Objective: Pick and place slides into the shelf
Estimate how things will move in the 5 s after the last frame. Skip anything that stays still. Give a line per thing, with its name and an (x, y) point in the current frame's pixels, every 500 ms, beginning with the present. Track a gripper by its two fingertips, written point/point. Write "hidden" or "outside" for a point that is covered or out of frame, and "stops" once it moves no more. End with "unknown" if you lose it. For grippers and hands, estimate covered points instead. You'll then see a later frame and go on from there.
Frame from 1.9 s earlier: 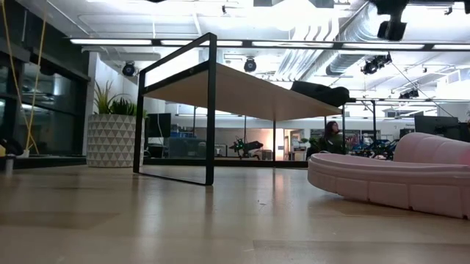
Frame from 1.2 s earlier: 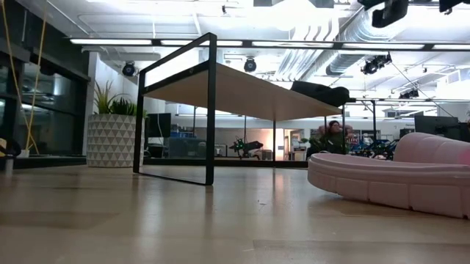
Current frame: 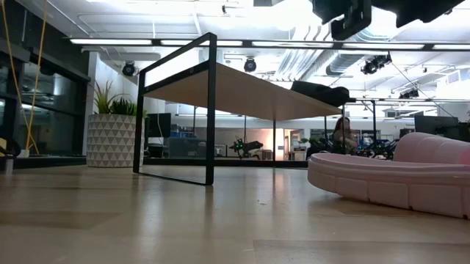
black slide sandal: hidden hidden hidden hidden hidden hidden hidden (301, 4) (295, 18) (289, 33) (282, 56)
robot's right gripper: outside outside outside outside outside outside outside outside outside (328, 22)/(328, 26) (314, 52)/(315, 56)

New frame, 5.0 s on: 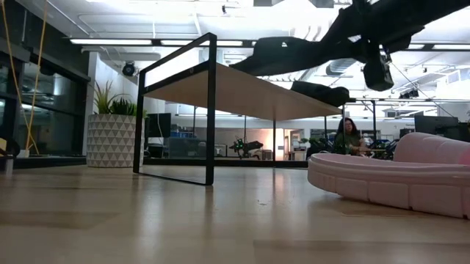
black slide sandal: (282, 58) (287, 68) (292, 75) (298, 83) (301, 86) (303, 87) stops
robot's right gripper: (314, 53)/(315, 57) (308, 64)/(309, 68) (307, 69)/(307, 72) (311, 79)/(312, 82) (316, 83)/(317, 86) (317, 84)/(318, 87) (318, 84)/(319, 88) (318, 83)/(321, 93) (320, 81)/(326, 96) (323, 75)/(329, 91) (325, 72)/(330, 88)

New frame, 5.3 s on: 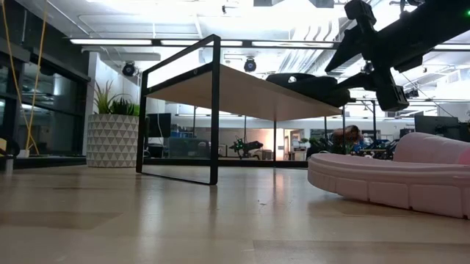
robot's right gripper: (325, 71)/(331, 87) (329, 63)/(334, 81) outside outside outside outside outside outside outside outside/(455, 128) (443, 132)/(424, 125)

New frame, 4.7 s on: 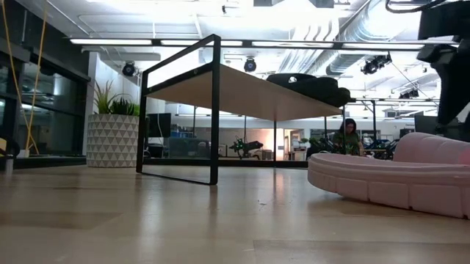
robot's right gripper: (464, 130)/(441, 123) (440, 134)/(421, 128) outside/(446, 119) outside/(451, 116) (464, 86)/(468, 94) (427, 71)/(441, 98) (374, 10)/(382, 44) outside outside/(386, 2) outside outside

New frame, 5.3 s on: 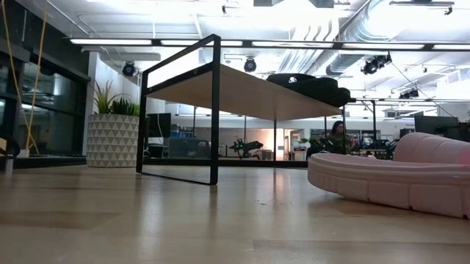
robot's right gripper: outside outside outside outside outside outside (464, 81)/(468, 87) (424, 91)/(421, 98) (433, 114)/(421, 125) (432, 117)/(417, 128) (446, 132)/(428, 143)

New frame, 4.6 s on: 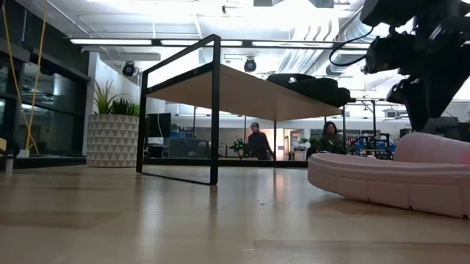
pink slide sandal: (435, 160) (438, 160) (441, 157) (439, 150) (445, 151) (442, 150) (441, 153) (440, 152) (437, 148) (438, 147) (440, 124)
robot's right gripper: (432, 117)/(417, 128) (458, 132)/(437, 144) outside outside/(461, 127) outside outside/(469, 120) outside/(469, 121) outside/(462, 138) outside outside outside

